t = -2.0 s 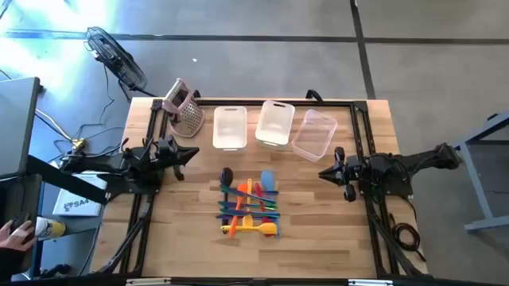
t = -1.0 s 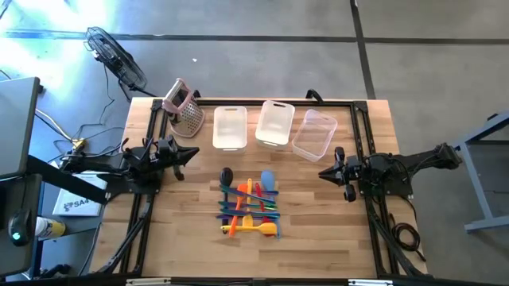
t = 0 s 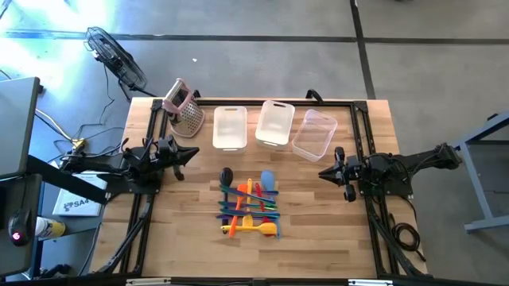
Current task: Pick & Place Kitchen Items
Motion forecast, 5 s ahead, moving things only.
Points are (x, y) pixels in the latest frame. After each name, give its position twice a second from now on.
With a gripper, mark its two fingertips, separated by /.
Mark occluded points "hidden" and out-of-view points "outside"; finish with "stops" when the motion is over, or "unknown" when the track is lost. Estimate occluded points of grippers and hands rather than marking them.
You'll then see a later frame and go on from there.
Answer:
robot's left gripper: (200, 150)/(200, 150) (200, 150)/(200, 150) (200, 151)/(200, 151) (196, 142)/(196, 142) (193, 138)/(191, 141) (185, 131)/(180, 138) (189, 126)/(188, 136) (195, 140)/(195, 149) (196, 152)/(195, 160) (195, 159)/(193, 167) (196, 162)/(196, 170)
robot's right gripper: (319, 176)/(319, 174) (319, 176)/(319, 174) (322, 162)/(321, 161) (328, 148)/(328, 147) (336, 144)/(334, 139) (336, 137)/(337, 124) (303, 142)/(306, 128) (285, 152)/(290, 140) (272, 175)/(274, 162) (263, 196)/(265, 183) (256, 198)/(258, 185)

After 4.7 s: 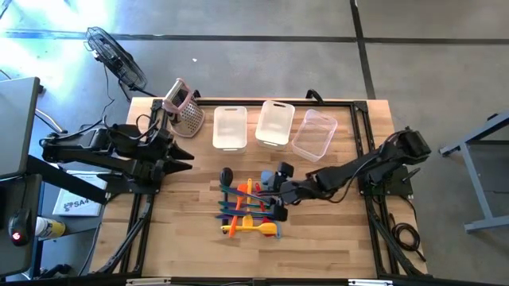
robot's right gripper: (260, 197)/(262, 185) (256, 199)/(257, 186) (249, 203)/(249, 190) (255, 203)/(255, 191) (252, 205)/(251, 192) (251, 203)/(250, 190) (250, 203)/(249, 190) (251, 204)/(250, 192) stops

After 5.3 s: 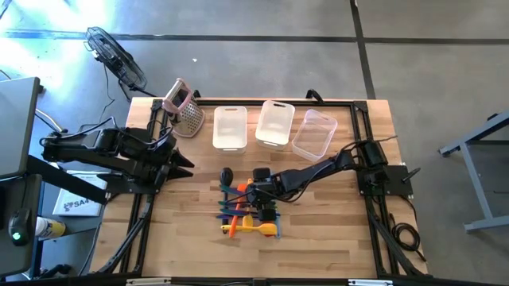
iridescent table knife: (247, 195) (247, 195) (247, 197) (247, 200) (247, 200) (246, 199) (245, 197) (243, 188) (263, 152) (283, 115) (325, 99)
robot's left gripper: (195, 166)/(194, 175) (195, 166)/(194, 174) (195, 165)/(195, 173) (196, 165)/(195, 173) (196, 165)/(195, 173) (196, 165)/(195, 173) (196, 165)/(195, 173) (196, 165)/(195, 173) (200, 159)/(199, 169) (206, 154)/(205, 166) (204, 157)/(204, 168)
robot's right gripper: (254, 202)/(253, 193) (254, 202)/(253, 196) (254, 202)/(254, 198) (253, 201)/(253, 199) (253, 200)/(253, 198) (253, 199)/(253, 198) (253, 199)/(253, 197) (251, 188)/(251, 186) (241, 177)/(241, 175) (273, 126)/(274, 125) (325, 113)/(327, 112)

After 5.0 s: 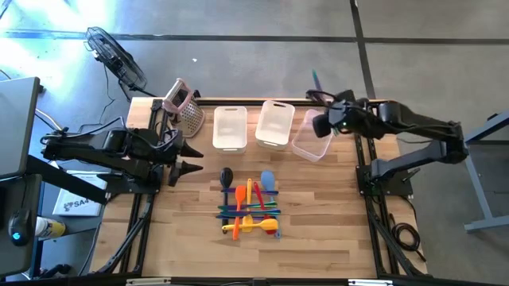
iridescent table knife: (325, 99) (324, 129) (325, 146) (331, 150) (325, 143) (321, 138) (319, 135) (316, 132) (316, 133) (315, 136) (315, 139)
robot's left gripper: (204, 157)/(204, 168) (204, 148)/(206, 159) (205, 142)/(207, 154) (207, 128)/(211, 142) (209, 131)/(213, 144) stops
robot's right gripper: (325, 113)/(327, 112) (321, 140)/(323, 139) (325, 150)/(326, 150) (332, 156)/(334, 156) (326, 150)/(328, 149) (325, 141)/(326, 141) (319, 140)/(321, 140) (316, 137)/(318, 137) (314, 137)/(319, 136) (306, 141)/(312, 140) (306, 127)/(312, 126)

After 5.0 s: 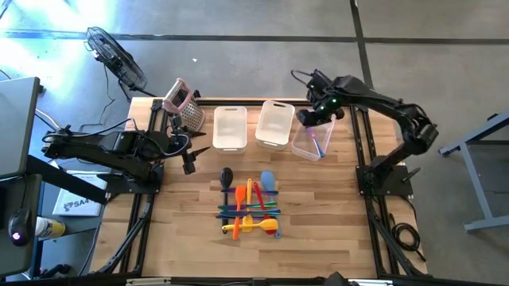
robot's left gripper: (207, 134)/(210, 147) (207, 137)/(210, 149) (208, 140)/(211, 152) (211, 152)/(213, 163) (214, 170)/(215, 180) (206, 201)/(204, 210) (195, 220)/(192, 232) stops
robot's right gripper: (306, 127)/(312, 126) (302, 121)/(306, 118) (293, 138)/(294, 131) (291, 143)/(293, 136) (282, 169)/(281, 160) (273, 190)/(273, 181) (258, 213)/(258, 205) (259, 218)/(258, 210) stops

